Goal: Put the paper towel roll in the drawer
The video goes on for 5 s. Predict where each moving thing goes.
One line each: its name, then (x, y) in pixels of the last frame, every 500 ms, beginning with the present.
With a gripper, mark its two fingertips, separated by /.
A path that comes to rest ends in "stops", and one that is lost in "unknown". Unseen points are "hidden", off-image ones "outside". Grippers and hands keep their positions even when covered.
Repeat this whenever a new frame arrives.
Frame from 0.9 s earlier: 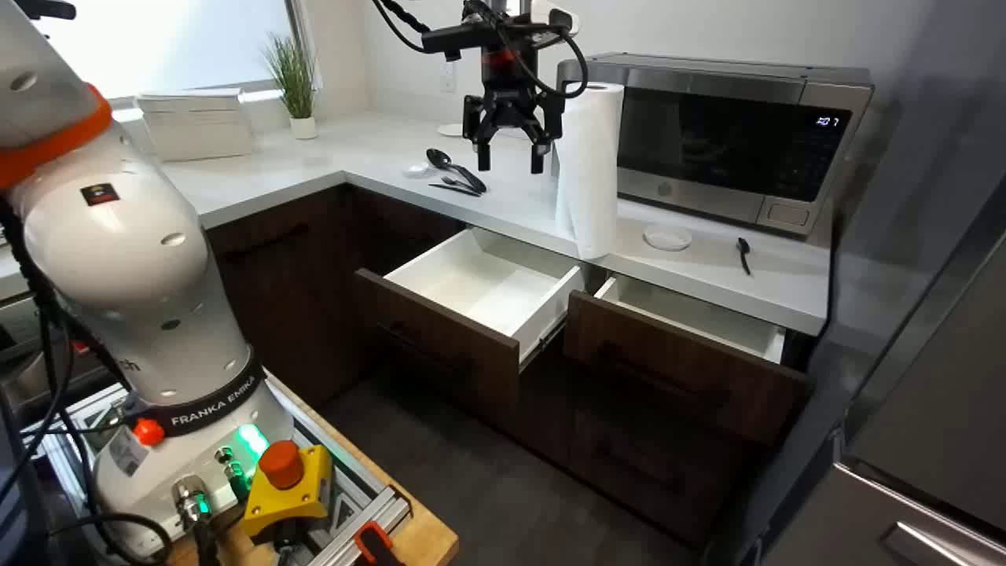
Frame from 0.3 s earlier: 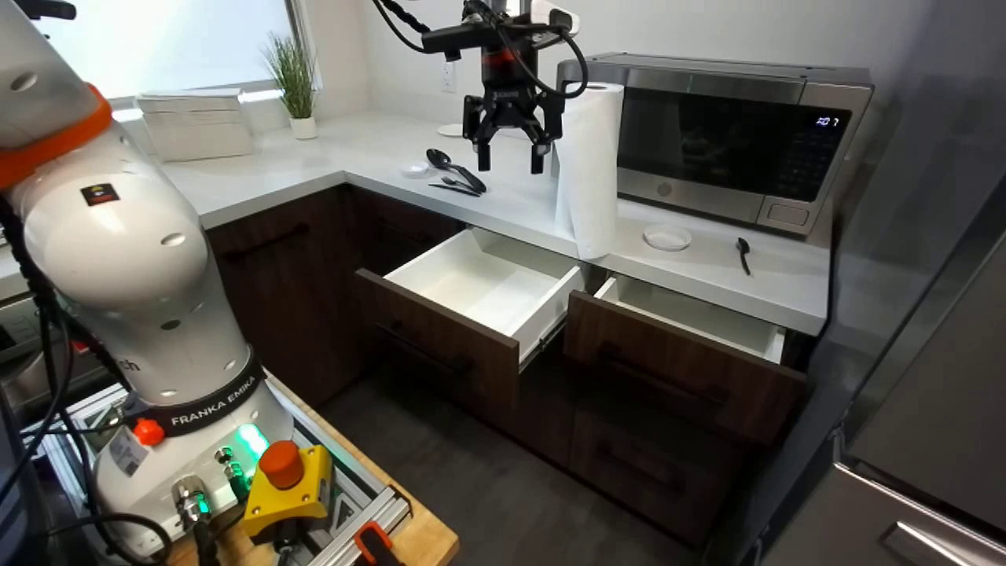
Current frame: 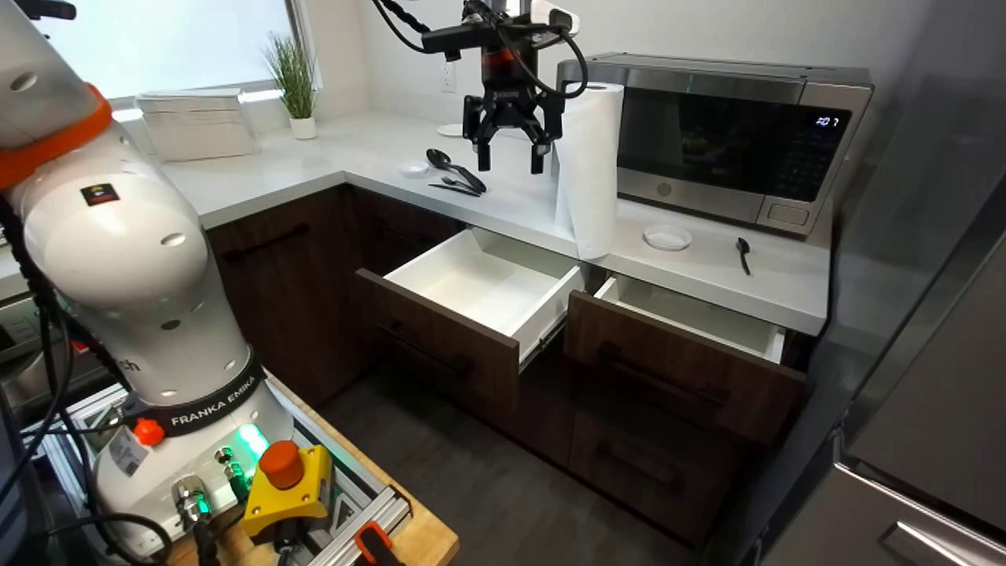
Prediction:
white paper towel roll: (589, 171) (589, 171) (589, 171) (589, 171) (589, 171) (589, 171) (589, 171) (585, 165) (572, 145) (496, 139) (467, 146)
gripper: (537, 173)/(488, 172) (563, 144)/(512, 145) (610, 46)/(559, 49) (619, 50)/(569, 50) (639, 62)/(596, 58) (637, 87)/(597, 82) (634, 94)/(602, 90) (617, 104)/(606, 102) (589, 72)/(584, 72) (521, 61)/(514, 60) (499, 67)/(492, 66)

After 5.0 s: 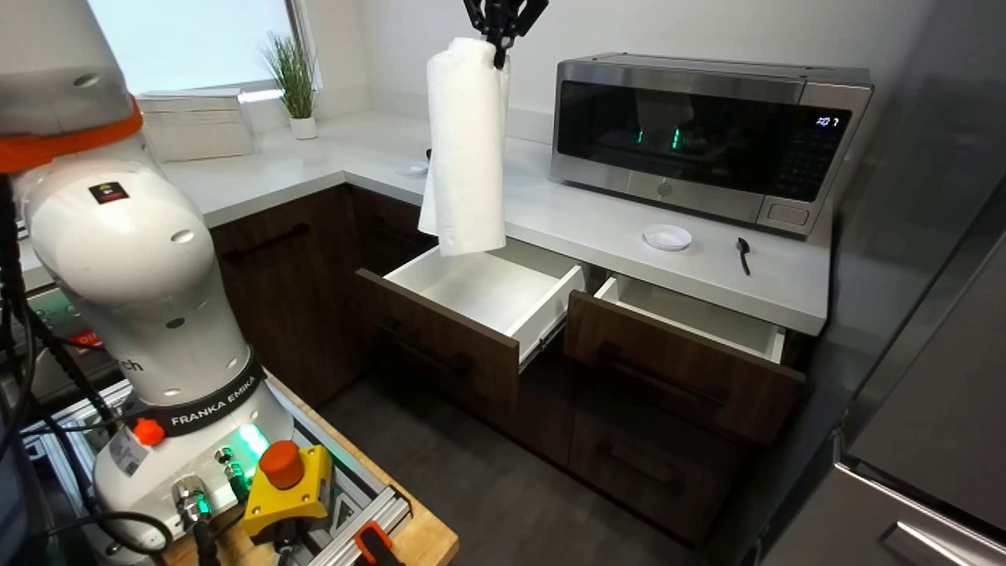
white paper towel roll: (467, 146) (476, 156) (471, 174) (477, 182) (479, 201) (480, 223) (481, 241) (481, 255) (481, 269) (477, 270) (471, 287)
gripper: (499, 67)/(492, 66) (510, 74)/(503, 74) (487, 100)/(480, 101) (486, 111)/(479, 112) (498, 133)/(492, 135) (485, 157)/(480, 159) (490, 172)/(485, 174) (490, 176)/(484, 178) (487, 209)/(482, 211) (490, 208)/(467, 215) (498, 171)/(460, 186)

